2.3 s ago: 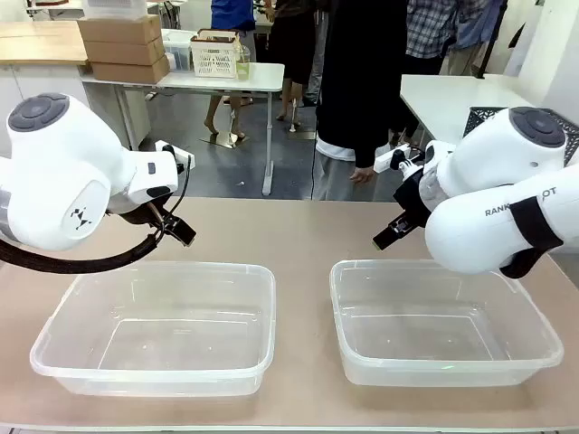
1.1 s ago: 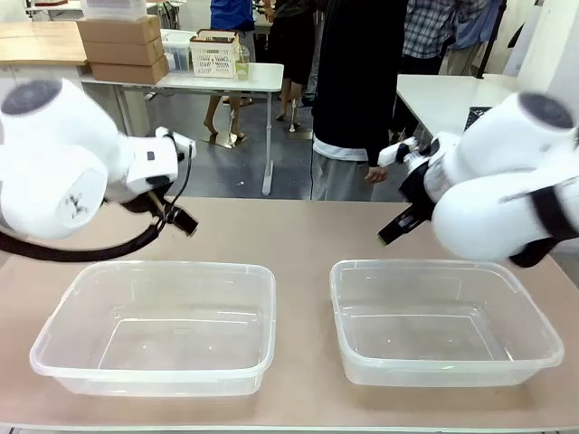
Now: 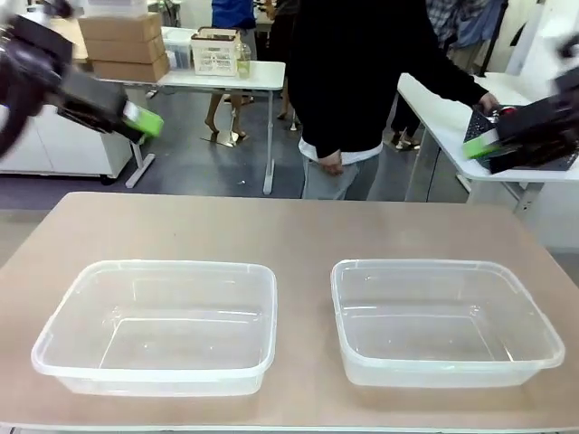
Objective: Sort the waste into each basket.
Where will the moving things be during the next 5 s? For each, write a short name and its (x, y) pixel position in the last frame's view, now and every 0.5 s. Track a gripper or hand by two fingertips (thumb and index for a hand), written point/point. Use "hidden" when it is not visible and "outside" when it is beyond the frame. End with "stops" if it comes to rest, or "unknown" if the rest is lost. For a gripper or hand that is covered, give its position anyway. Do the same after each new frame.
dark gray woven basket: (522, 141) (489, 179) (481, 207) (476, 223) stops
crushed red can: (507, 114) (477, 149) (470, 179) (466, 197) (466, 198) (465, 197) hidden hidden hidden (466, 197) (463, 197)
crushed black Pepsi can: hidden (463, 144) (464, 170) (465, 186) hidden hidden hidden hidden hidden hidden hidden
crushed red can: hidden (523, 185) (509, 220) (500, 241) (500, 241) (500, 241) hidden (500, 241) (500, 241) (500, 241) hidden
large clear plastic bottle: hidden (470, 175) (461, 203) (455, 220) (455, 220) (455, 220) hidden hidden hidden (455, 220) (455, 220)
hand on the left: (340, 170)/(334, 175) (282, 184)/(282, 192) (296, 186)/(295, 195) (320, 185)/(314, 194) (399, 189)/(390, 198) (462, 194)/(455, 204) outside outside outside outside outside
hand on the right: (486, 111)/(497, 112) (482, 137)/(498, 142) (505, 153)/(513, 167) (488, 169)/(509, 184) (466, 175)/(495, 179) (476, 175)/(495, 172) outside outside outside (511, 226)/(524, 236) outside
robot's left gripper: (144, 124)/(136, 135) (26, 43)/(53, 99) (53, 64)/(72, 110) (50, 105)/(64, 144) outside outside (70, 269)/(35, 260) (72, 271)/(39, 261) (58, 296)/(14, 286) (65, 316)/(37, 314) (80, 309)/(66, 308)
robot's right gripper: (493, 167)/(474, 147) outside outside (553, 151)/(563, 98) (340, 228)/(294, 203) (326, 246)/(277, 232) (300, 305)/(240, 302) (308, 309)/(248, 307) (303, 329)/(250, 320) (277, 331)/(253, 326) (271, 331)/(264, 329)

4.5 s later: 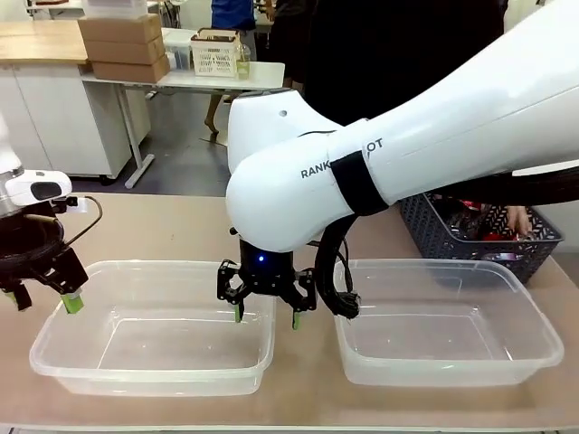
clear plastic bin: (161, 327) (159, 326) (158, 325) (155, 320) (176, 266) (182, 269) (251, 275) (337, 278) stops
crushed red can: (466, 197) (463, 197) (459, 196) (463, 198) (485, 196) (474, 213) hidden hidden hidden (358, 137) (333, 182)
crushed red can: (500, 241) hidden hidden hidden hidden (500, 220) (500, 221) (499, 222) (499, 218) hidden hidden
hand on the left: outside outside outside (452, 193)/(444, 200) (488, 196)/(488, 212) (473, 207)/(466, 220) (450, 199)/(444, 210) (429, 185)/(427, 196) outside (363, 124)/(369, 159) (383, 126)/(387, 156)
hand on the right: (511, 226)/(524, 236) outside outside (471, 193)/(507, 206) (464, 180)/(487, 188) (456, 182)/(479, 197) (471, 185)/(489, 201) (493, 187)/(502, 202) outside outside outside
robot's left gripper: (65, 316)/(37, 314) (80, 309)/(66, 308) (75, 312)/(72, 312) (71, 300)/(67, 300) (75, 244)/(70, 245) (78, 260)/(74, 261) (144, 241)/(139, 243) (238, 252)/(234, 253) (233, 259)/(229, 260) stops
robot's right gripper: (277, 331)/(253, 326) (271, 331)/(264, 329) (269, 329)/(266, 328) (269, 323)/(266, 323) (304, 275)/(300, 275) (309, 269)/(305, 269) (361, 256)/(357, 256) (442, 280)/(438, 280) stops

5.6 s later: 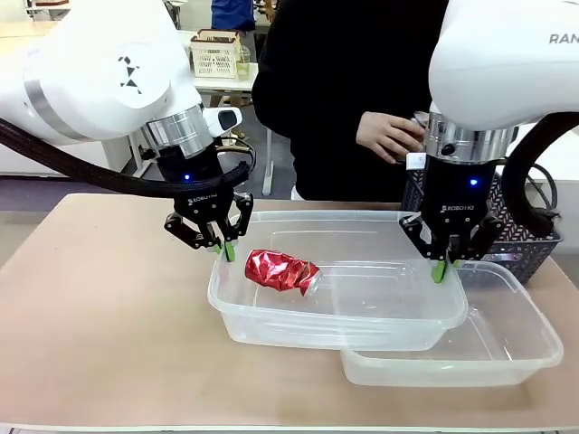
clear plastic bin: (337, 280) (337, 280) (337, 280) (337, 280) (337, 280) (337, 280) (337, 280) (333, 271) (310, 229) (284, 207) (284, 213)
crushed red can: (282, 272) (277, 273) (271, 281) (265, 283) (261, 285) (261, 285) (261, 285) (258, 276) (242, 237) (224, 219) (225, 225)
crushed black Pepsi can: (419, 135) (330, 157) (325, 283) (319, 287) (314, 288) (311, 288) (311, 288) (309, 279) (292, 238) (268, 216) (269, 219)
crushed red can: hidden hidden hidden hidden (351, 258) (353, 278) (353, 279) (350, 271) (332, 233) (303, 209) (302, 215)
hand on the left: (423, 131)/(422, 149) (329, 147)/(319, 177) (348, 179)/(334, 198) (345, 206)/(325, 227) (347, 212)/(322, 231) (303, 172)/(297, 189) (268, 163)/(277, 184) (245, 160)/(262, 183) (233, 156)/(254, 186) (223, 147)/(249, 189) (222, 160)/(244, 197)
hand on the right: outside outside outside outside outside outside outside (379, 147)/(350, 184) (365, 146)/(344, 188) (355, 152)/(329, 191) (354, 160)/(330, 200)
robot's left gripper: (233, 259)/(228, 260) (233, 259)/(228, 260) (233, 259)/(228, 260) (233, 259)/(228, 260) (233, 259)/(228, 260) (233, 259)/(228, 260) (233, 259)/(228, 260) (232, 259)/(228, 261) (211, 191)/(206, 192) (201, 197)/(197, 198) (203, 201)/(200, 202)
robot's right gripper: (444, 281)/(440, 281) (444, 281)/(440, 281) (444, 281)/(440, 281) (444, 281)/(440, 281) (444, 281)/(440, 281) (444, 281)/(440, 281) (444, 281)/(440, 281) (444, 281)/(440, 281) (407, 215)/(404, 215) (368, 203)/(366, 203) (371, 213)/(368, 213)

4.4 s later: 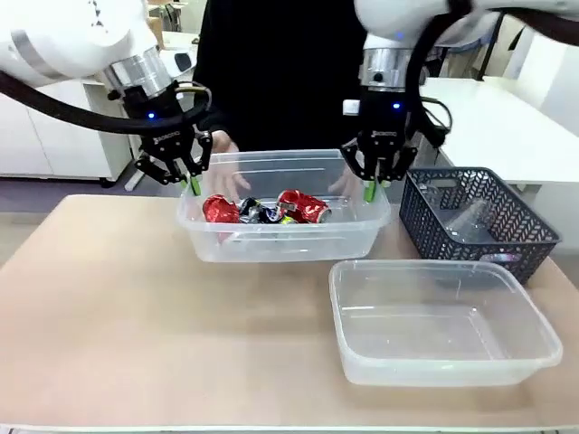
clear plastic bin: (284, 206) (284, 212) (284, 216) (287, 215) (289, 208) (288, 206) (286, 204) (283, 200) (266, 188) (192, 177) (115, 196)
crushed red can: (223, 218) (225, 223) (227, 228) (231, 227) (234, 221) (234, 219) (233, 217) (231, 212) (218, 197) (160, 179) (100, 203)
crushed black Pepsi can: (268, 215) (269, 218) (270, 221) (273, 219) (276, 212) (275, 210) (274, 208) (269, 204) hidden (147, 169) (117, 193)
crushed red can: (303, 208) (303, 213) (303, 218) (306, 216) (309, 209) (307, 207) (305, 205) (300, 201) (286, 186) (216, 178) (138, 188)
hand on the left: (223, 145)/(250, 187) (222, 157)/(245, 196) (222, 167)/(241, 203) (225, 165)/(246, 203) (231, 157)/(252, 199) (230, 156)/(252, 197) (230, 155)/(251, 195) (223, 152)/(247, 191) (194, 144)/(217, 181) (159, 128)/(172, 161) outside
hand on the right: (355, 150)/(329, 189) (354, 159)/(330, 199) (354, 166)/(331, 206) (356, 165)/(333, 205) (355, 157)/(335, 200) (354, 156)/(334, 199) (352, 155)/(333, 198) (347, 151)/(329, 193) (337, 144)/(318, 186) outside outside
robot's left gripper: (200, 193)/(196, 195) (203, 200)/(200, 202) (203, 201)/(199, 202) (223, 188)/(185, 200) (224, 173)/(188, 184) (223, 171)/(178, 184) (224, 171)/(179, 184) (225, 168)/(180, 182) (260, 172)/(206, 190) (305, 221)/(251, 235) (347, 280)/(292, 294)
robot's right gripper: (372, 199)/(369, 199) (371, 214)/(368, 214) (370, 212)/(367, 212) (396, 199)/(356, 197) (394, 194)/(360, 186) (398, 195)/(354, 181) (398, 195)/(354, 182) (398, 194)/(355, 180) (518, 215)/(470, 182) (540, 248)/(487, 223) (521, 267)/(467, 260)

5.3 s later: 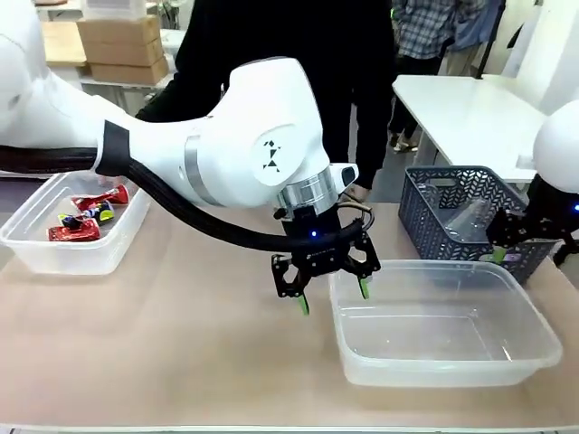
clear plastic bin: (439, 323) (439, 323) (439, 323) (439, 323) (438, 324) (437, 319) (422, 301) (354, 246) (308, 240) (303, 243) (301, 241)
small plastic bottle with blue cap: (496, 256) (496, 256) hidden hidden (496, 256) (493, 247) (486, 233) (473, 223) (465, 219) (460, 214) (457, 213)
clear plastic cup: (472, 218) (472, 218) (472, 218) (472, 218) (471, 222) (467, 225) (465, 226) (476, 232) (476, 230) (473, 227) (470, 227)
large clear plastic bottle: (455, 220) (455, 220) (455, 220) (455, 220) (455, 220) (455, 220) (457, 221) (464, 228) (468, 230) stops
hand on the left: outside outside outside (450, 193)/(444, 217) (456, 197)/(452, 216) (456, 192)/(451, 210) (450, 182)/(441, 203) outside (452, 190)/(453, 214) (452, 190)/(450, 210) (456, 190)/(451, 209)
hand on the right: (348, 194)/(352, 203) (351, 193)/(354, 202) (362, 195)/(366, 202) (431, 186)/(442, 202) (471, 209)/(484, 226) (474, 216)/(492, 231) (476, 219)/(499, 233) (472, 215)/(492, 220) (458, 209)/(487, 217) (461, 204)/(489, 218) (455, 206)/(486, 219)
robot's left gripper: (369, 297)/(313, 311) (366, 305)/(310, 316) (362, 308)/(308, 317) (336, 322)/(333, 322) (339, 318)/(332, 319) (339, 317)/(335, 317) (321, 285)/(317, 286) (244, 232)/(240, 234) (200, 225)/(196, 227) stops
robot's right gripper: (554, 267)/(498, 259) (534, 273)/(482, 277) (531, 296)/(484, 304) (514, 305)/(502, 307) (517, 314)/(516, 314) (518, 324)/(515, 324) (522, 302)/(519, 302) (452, 234)/(449, 233) (399, 237)/(396, 237) stops

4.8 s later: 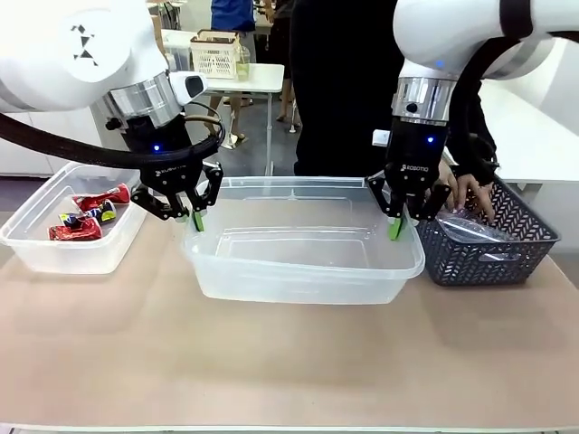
small plastic bottle with blue cap: (457, 213) hidden (418, 150) (315, 166) (330, 213) (342, 250) (346, 251) (359, 251) (370, 251) stops
clear plastic cup: (470, 227) (470, 227) (470, 227) (470, 227) (414, 178) (356, 133) (318, 139) (320, 193) (318, 237) (300, 235) (292, 235)
large clear plastic bottle: (471, 231) (471, 231) (471, 231) (471, 231) (472, 228) (473, 226) (460, 206) (427, 156) (385, 117) (304, 121) (281, 189)
hand on the left: (456, 190)/(451, 209) outside (398, 128)/(390, 154) (322, 147)/(295, 181) (339, 122)/(331, 155) (343, 100)/(347, 137) (319, 99)/(310, 142) (326, 102)/(321, 140) (327, 109)/(322, 138) (304, 129)/(280, 138) (297, 175)/(280, 179)
hand on the right: (460, 208)/(492, 220) (448, 203)/(478, 219) (443, 156)/(451, 165) (441, 219)/(455, 226) (408, 166)/(423, 181) (396, 132)/(410, 151) (440, 160)/(447, 168) outside outside (358, 128)/(360, 146) (367, 132)/(370, 149)

